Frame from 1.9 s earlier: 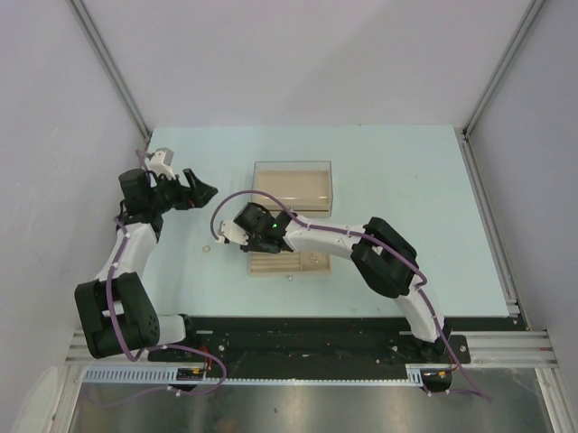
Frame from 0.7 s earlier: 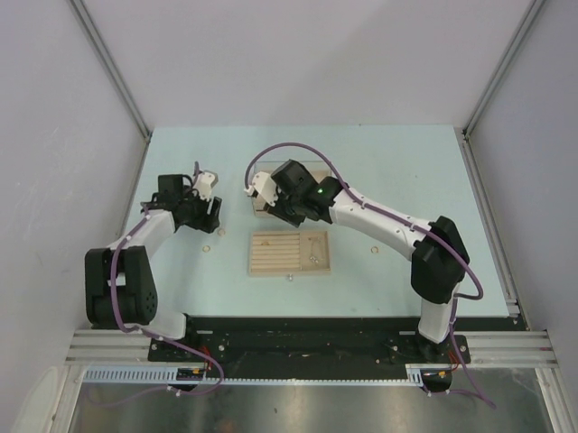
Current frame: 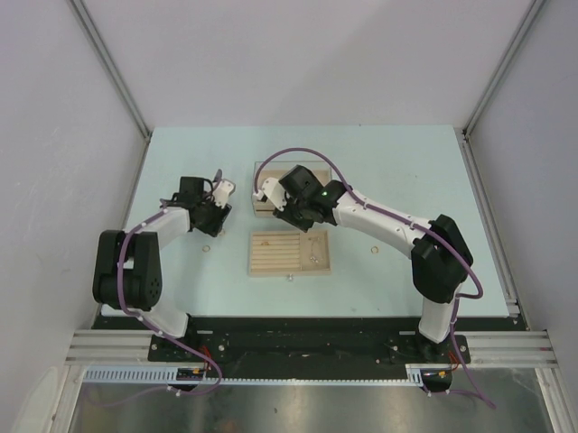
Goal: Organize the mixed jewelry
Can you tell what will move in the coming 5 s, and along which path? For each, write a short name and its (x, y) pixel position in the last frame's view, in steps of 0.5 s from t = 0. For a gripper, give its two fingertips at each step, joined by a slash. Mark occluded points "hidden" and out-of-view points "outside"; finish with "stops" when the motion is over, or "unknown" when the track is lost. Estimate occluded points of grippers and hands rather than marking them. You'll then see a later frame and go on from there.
small gold ring: (221, 232) (221, 232) (221, 232) (223, 229) (239, 203) (263, 191) (272, 188) (274, 188) (275, 189) (275, 187) (283, 187)
robot's left gripper: (209, 222)/(221, 229) (213, 225)/(222, 231) (218, 225)/(220, 227) (220, 228)/(220, 228) (233, 197)/(233, 197) (265, 188)/(265, 188) (268, 183)/(268, 183) (272, 185)/(272, 185) (271, 185)/(271, 185) (271, 185)/(273, 186) (262, 181)/(278, 191)
robot's right gripper: (296, 225)/(299, 219) (296, 224)/(299, 218) (298, 226)/(300, 220) (299, 221)/(302, 216) (300, 202)/(306, 197) (282, 191)/(288, 187) (275, 195)/(281, 191) (272, 190)/(277, 187) (274, 191)/(275, 190) (276, 190)/(276, 190) (290, 189)/(290, 189)

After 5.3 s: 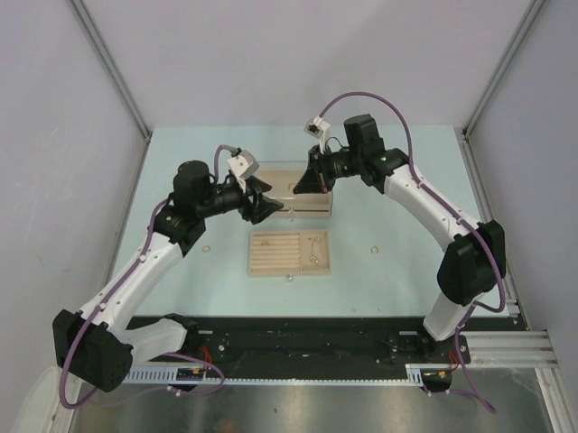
small gold ring: (291, 187) (286, 202) (286, 208) (286, 210) (285, 212) (285, 212) (285, 213) (279, 212) hidden hidden hidden
robot's left gripper: (272, 188)/(283, 203) (282, 199)/(288, 215) (283, 206)/(285, 214) (284, 209)/(285, 213) (284, 211)/(284, 211) (284, 211)/(284, 211) (284, 212)/(284, 212) (279, 207)/(279, 207) (272, 227)/(272, 227) (269, 240)/(269, 240) (271, 244)/(271, 244)
robot's right gripper: (294, 191)/(294, 191) (287, 207)/(287, 207) (289, 209)/(289, 209) (287, 212)/(287, 212) (287, 213)/(287, 213) (286, 213)/(286, 213) (284, 220)/(286, 214) (299, 215)/(301, 208) (312, 209)/(316, 201) (317, 209)/(322, 201) (319, 210)/(324, 203)

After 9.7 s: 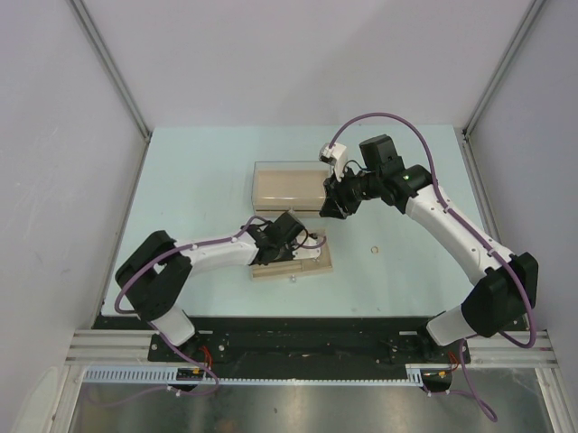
small gold ring: hidden hidden (206, 248) (206, 248) (206, 248) (206, 248) (206, 248) (206, 248) (206, 248) (211, 241) (226, 224)
robot's left gripper: (272, 245)/(273, 251) (270, 235)/(272, 244) (227, 214)/(234, 226) (198, 235)/(206, 243) (198, 242)/(207, 248) (198, 242)/(206, 246) (197, 242)/(204, 246) (198, 242)/(205, 246) (202, 244)/(204, 246) (204, 245)/(204, 245) (219, 226)/(219, 226)

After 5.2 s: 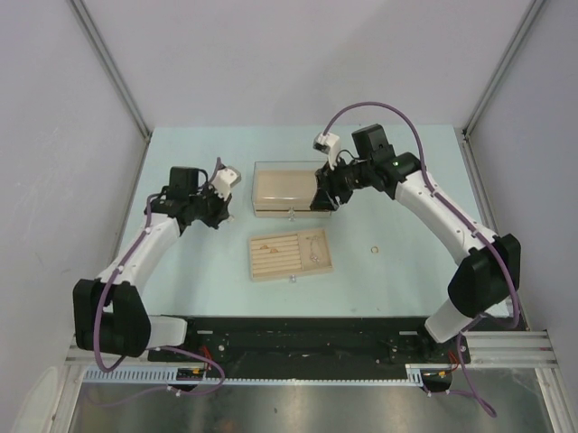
small gold ring: (230, 219) (262, 203) (270, 198) (270, 197) (270, 197) (270, 197) (270, 196) (280, 191) (288, 190) stops
robot's left gripper: (229, 215)/(229, 215) (261, 201)/(261, 201) (267, 194)/(267, 194) (268, 193)/(268, 193) (269, 193)/(269, 193) (268, 194)/(268, 194) (268, 195)/(268, 195) (262, 189)/(271, 198) (280, 192)/(286, 204) stops
robot's right gripper: (311, 207)/(318, 198) (287, 195)/(292, 189) (274, 200)/(278, 196) (271, 197)/(274, 194) (269, 197)/(270, 196) (270, 197)/(270, 197) (271, 197)/(271, 197) (282, 194)/(282, 194) (289, 191)/(289, 191) stops

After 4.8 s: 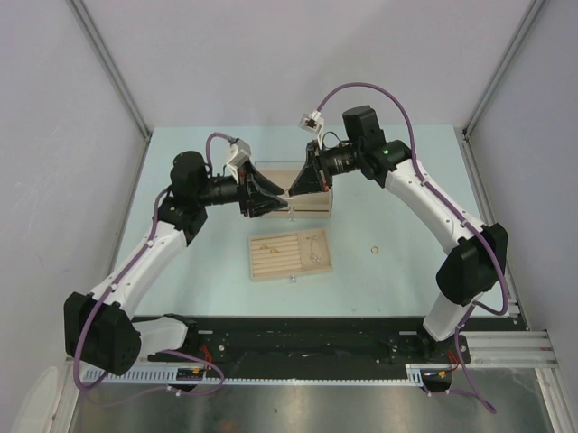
robot's left gripper: (284, 191)/(287, 202) (286, 193)/(287, 199) (287, 196)/(287, 196) (287, 196)/(287, 196) (285, 199)/(285, 199) (286, 217)/(286, 217) (283, 243)/(283, 243) (283, 252)/(283, 252) stops
robot's right gripper: (289, 193)/(289, 193) (287, 194)/(287, 194) (287, 195)/(287, 195) (287, 196)/(288, 193) (291, 193)/(292, 188) (310, 182)/(313, 176) (331, 182)/(335, 177) (338, 189)/(342, 185) (341, 190)/(345, 186) stops

